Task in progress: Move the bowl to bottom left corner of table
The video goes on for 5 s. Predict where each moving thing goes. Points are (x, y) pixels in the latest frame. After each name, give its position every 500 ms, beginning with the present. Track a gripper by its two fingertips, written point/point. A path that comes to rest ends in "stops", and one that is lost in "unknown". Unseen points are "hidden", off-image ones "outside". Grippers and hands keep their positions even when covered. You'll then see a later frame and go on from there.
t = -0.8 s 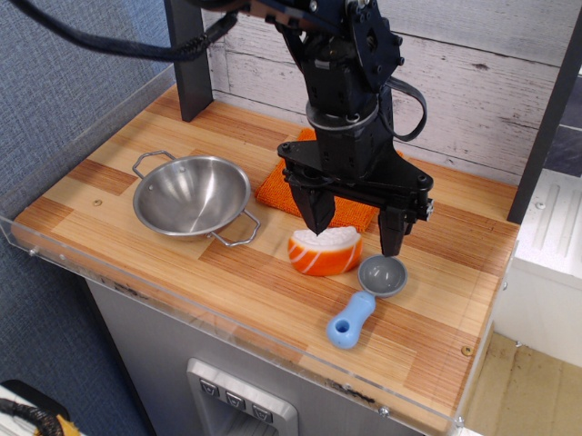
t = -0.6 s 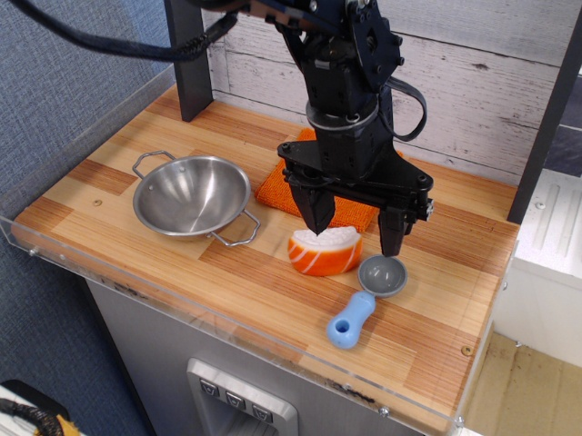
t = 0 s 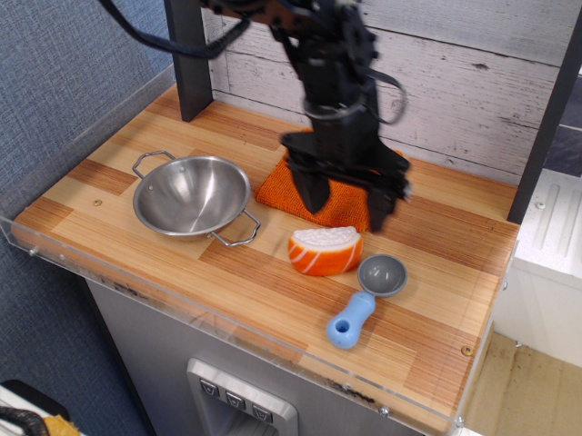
steel bowl with two handles: (192, 196) (192, 196) (192, 196) (202, 192) (220, 184) (224, 193) (215, 201) (176, 188) (138, 174) (135, 166) (135, 165)
black robot gripper: (315, 213)/(376, 232) (247, 173)/(304, 182) (227, 185)/(281, 191) (237, 204)/(279, 212) (256, 207)/(276, 214) (257, 194)/(273, 200) (236, 189)/(249, 193) (196, 173)/(210, 177) (156, 156)/(170, 161) (170, 174)/(185, 179) (171, 175)/(186, 180)

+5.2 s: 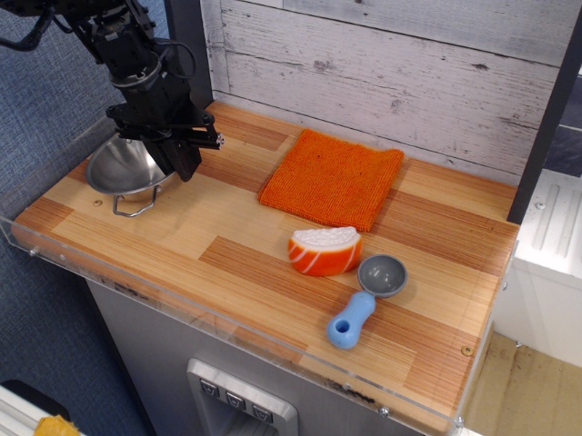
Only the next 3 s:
steel bowl with two handles: (135, 164) (132, 160) (131, 157) (135, 156) (131, 184) (128, 194) (126, 188)
black robot gripper: (171, 175)/(186, 181) (167, 172)/(183, 178) (166, 171)/(182, 176) (171, 177)/(190, 182) (163, 206)/(201, 207) (143, 201)/(194, 199) (136, 158)/(193, 154)

